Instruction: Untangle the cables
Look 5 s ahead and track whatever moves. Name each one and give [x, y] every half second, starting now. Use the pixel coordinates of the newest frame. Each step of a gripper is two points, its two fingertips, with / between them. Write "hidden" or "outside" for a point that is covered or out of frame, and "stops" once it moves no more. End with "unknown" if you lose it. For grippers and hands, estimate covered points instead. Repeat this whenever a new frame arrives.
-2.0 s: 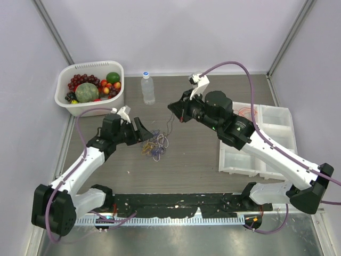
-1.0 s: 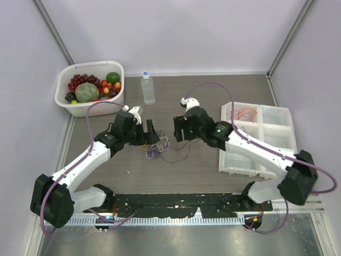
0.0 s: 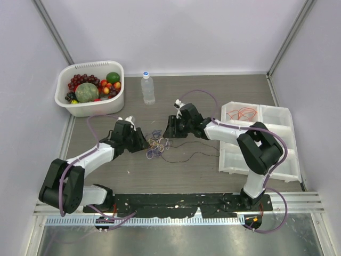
white cable: [158, 146] [159, 145] [159, 143] [169, 138] [177, 139] [177, 140] [178, 141] [182, 128] [204, 88] [218, 117] [216, 142]
blue cable: [157, 147] [159, 143] [161, 139] [168, 135] [173, 138] [171, 139] [174, 143] [180, 149] [175, 149] [180, 156] [180, 156]
purple cable: [156, 141] [150, 134] [144, 128] [136, 116] [105, 121] [122, 130] [125, 147] [136, 146] [136, 149] stops
yellow cable: [153, 143] [154, 143] [154, 142] [161, 132] [152, 135] [155, 143] [159, 145] [163, 148] [163, 152] stops
black cable: [191, 151] [178, 153] [164, 155] [157, 141] [137, 137] [144, 144] [140, 150] [145, 153] [145, 158] [153, 162] [153, 162]
short purple cable: [157, 148] [158, 144] [159, 140] [167, 136] [166, 134] [166, 137] [167, 139] [167, 144] [165, 146] stops
robot's left gripper: [144, 147]/[149, 145] [144, 138]/[144, 138] [131, 113]/[131, 113] [104, 102]/[104, 102] [59, 103]/[60, 103] [111, 118]/[112, 118] [142, 129]/[158, 129] [165, 145]/[180, 146] [155, 141]/[170, 141] [146, 134]/[162, 135] [149, 129]/[165, 131]
robot's right gripper: [164, 137]/[171, 136] [167, 143]/[167, 143] [172, 143]/[172, 143] [184, 139]/[184, 139] [198, 137]/[198, 137] [192, 130]/[192, 130] [188, 129]/[188, 129] [182, 114]/[182, 114] [234, 60]/[235, 60] [218, 87]/[219, 87] [249, 125]/[249, 125]

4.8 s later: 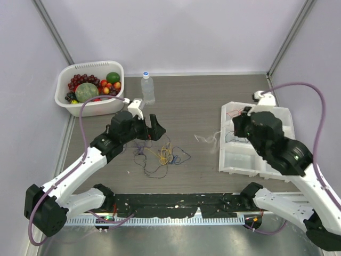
white cable: [212, 140] [223, 147] [231, 154] [234, 159] [239, 159] stops
blue cable: [180, 156] [180, 156] [180, 156] [180, 156] [180, 156] [180, 156] [180, 156] [180, 156] [180, 154] [186, 137] [207, 126]
yellow cable: [163, 155] [163, 155] [163, 155] [163, 155] [163, 155] [163, 155] [163, 155] [164, 155] [164, 154] [160, 150] [156, 148]
robot's left gripper: [149, 128]/[165, 130] [150, 129]/[166, 131] [148, 127]/[163, 130] [145, 129]/[161, 133] [150, 133]/[165, 137] [150, 141]/[165, 144] [141, 139]/[158, 139] [149, 152]/[163, 151] [157, 156]/[165, 155] [151, 150]/[154, 150] [136, 138]/[140, 138]
robot's right gripper: [235, 118]/[235, 118] [257, 136]/[257, 136] [250, 144]/[250, 145] [269, 142]/[269, 142] [250, 155]/[251, 155] [243, 153]/[245, 156] [227, 138]/[240, 144] [174, 151]/[184, 147] [176, 148]/[177, 148] [194, 121]/[194, 121] [217, 106]/[217, 106]

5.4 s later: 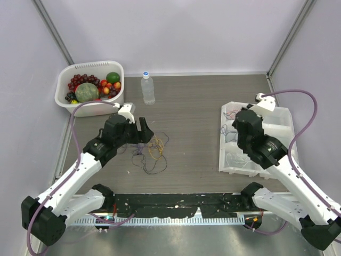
blue cable: [229, 132] hidden hidden hidden [269, 140] stops
robot's left gripper: [138, 132]/[153, 133] [154, 136]/[169, 141] [157, 136]/[173, 144] [157, 136]/[172, 144] [150, 137]/[167, 141] [136, 143]/[151, 137] [145, 150]/[154, 147] [146, 150]/[151, 148] [148, 142]/[148, 142] [142, 125]/[145, 124] [128, 143]/[142, 139]
robot's right gripper: [243, 113]/[243, 113] [279, 125]/[279, 125] [284, 133]/[284, 133] [270, 127]/[278, 135] [190, 133]/[200, 133] [161, 153]/[170, 151] [159, 150]/[163, 150] [162, 150]/[162, 150] [164, 151]/[170, 150] [165, 150]/[173, 147] [159, 138]/[167, 136]

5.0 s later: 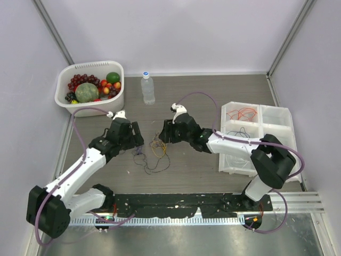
purple cable: [135, 149] [135, 147] [135, 137] [132, 129] [129, 121] [129, 118] [129, 117] [125, 103] [111, 70] [98, 55] [111, 73]
yellow cable: [158, 146] [160, 145] [161, 146] [163, 147] [164, 149] [165, 149] [165, 149] [161, 153] [154, 156] [156, 154] [166, 150]
black cable: [153, 159] [152, 159] [149, 153] [147, 148] [146, 142] [146, 139] [146, 139] [143, 143] [142, 152] [150, 148] [156, 142]
short purple cable: [160, 141] [160, 141] [162, 142] [164, 143] [166, 145] [167, 145] [167, 145] [163, 147] [158, 152] [161, 150] [171, 145]
robot's left gripper: [128, 143]/[142, 139] [136, 146]/[137, 145] [120, 121]/[120, 121] [108, 106]/[108, 106] [120, 105]/[120, 104] [122, 101]/[122, 101] [123, 99]/[123, 99] [123, 83]/[124, 83] [93, 58]/[93, 58] [43, 22]/[43, 22] [97, 44]/[98, 44]
robot's right gripper: [160, 137]/[168, 135] [159, 148]/[165, 147] [171, 147]/[171, 147] [173, 145]/[182, 142] [150, 134]/[158, 128] [137, 126]/[142, 120] [132, 128]/[138, 121] [127, 130]/[128, 129] [141, 147]/[142, 146] [157, 147]/[162, 147] [164, 126]/[177, 122]

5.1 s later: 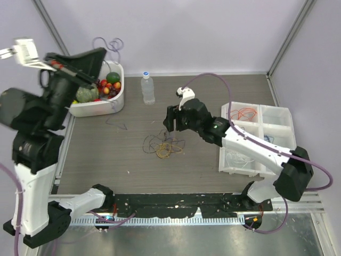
purple cable: [112, 75] [154, 102] [168, 128] [173, 134] [177, 138] [187, 136] [232, 128] [242, 135] [239, 135] [240, 136] [242, 134]
robot's left gripper: [105, 48]/[105, 48] [149, 92]/[149, 92] [166, 111]/[167, 111] [173, 121]/[173, 121] [175, 116]/[175, 116] [164, 114]/[171, 112] [139, 105]/[158, 110] [143, 109]/[162, 117] [144, 113]/[163, 120] [147, 132]/[165, 135] [141, 141]/[151, 137]
robot's right gripper: [164, 123]/[177, 119] [167, 123]/[177, 115] [175, 124]/[187, 113] [172, 135]/[181, 122] [163, 141]/[170, 130] [184, 124]/[185, 124] [240, 105]/[240, 105] [255, 112]/[255, 112] [242, 125]/[242, 125] [236, 128]/[247, 134] [177, 141]/[187, 139]

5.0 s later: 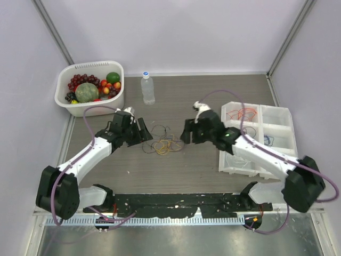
yellow cable: [168, 146] [166, 146] [166, 142] [154, 141] [155, 142] [164, 140] [170, 137] [172, 134] [171, 130] stops
black cable: [156, 140] [155, 138] [151, 127] [149, 116] [149, 109] [156, 114] [159, 123] [159, 127] [157, 126] [151, 127] [150, 127]
short purple cable: [172, 144] [172, 144] [172, 144] [158, 149] [156, 148] [164, 143] [165, 141] [164, 140] stops
robot's left gripper: [140, 141]/[151, 137] [146, 135]/[149, 135] [143, 121]/[144, 121] [142, 108]/[142, 108] [140, 98]/[140, 98] [148, 103]/[148, 103] [130, 96]/[130, 96] [139, 102]/[144, 105] [148, 126]/[158, 124] [153, 123]/[160, 121] [151, 111]/[151, 111]
robot's right gripper: [181, 138]/[192, 136] [168, 143]/[178, 142] [166, 134]/[175, 133] [167, 139]/[175, 139] [172, 119]/[183, 118] [150, 133]/[158, 130] [162, 126]/[171, 125] [167, 114]/[176, 113] [177, 132]/[188, 132] [176, 132]/[185, 132] [183, 134]/[183, 134]

